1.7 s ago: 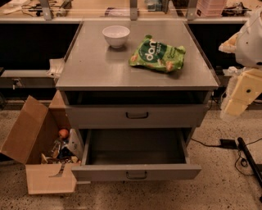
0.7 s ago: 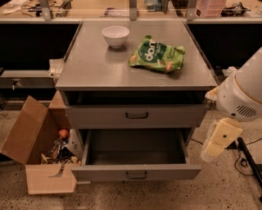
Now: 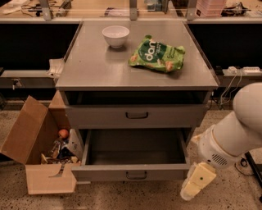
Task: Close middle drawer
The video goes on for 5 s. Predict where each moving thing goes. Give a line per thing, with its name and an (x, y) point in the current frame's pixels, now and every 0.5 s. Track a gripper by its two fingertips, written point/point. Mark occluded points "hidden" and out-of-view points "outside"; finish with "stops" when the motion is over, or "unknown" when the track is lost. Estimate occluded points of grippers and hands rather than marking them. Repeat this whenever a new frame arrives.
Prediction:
robot gripper with yellow fingers: (192, 139)/(185, 196) (187, 151)/(180, 204) (183, 162)/(175, 207) (179, 174)/(172, 204) (174, 192)/(172, 198) (172, 187)/(171, 192) (171, 182)/(170, 187) (170, 179)/(170, 183) (170, 178)/(170, 181) (170, 175)/(170, 179) (169, 172)/(169, 176)

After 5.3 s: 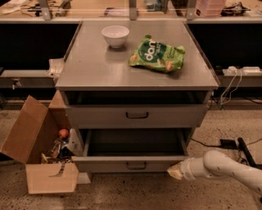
gray drawer with black handle: (136, 150) (136, 149) (136, 148) (136, 147) (136, 146) (136, 144) (136, 143) (135, 142) (135, 141) (135, 140) (135, 139)
robot gripper with yellow fingers: (168, 169)/(169, 173) (163, 168)/(164, 171) (161, 166)/(162, 169) (161, 164)/(162, 167) (160, 162)/(162, 165) (159, 159)/(160, 163) (159, 157)/(160, 161) (159, 157)/(160, 160) (158, 155)/(160, 158) (157, 152)/(158, 156) (152, 151)/(154, 154)

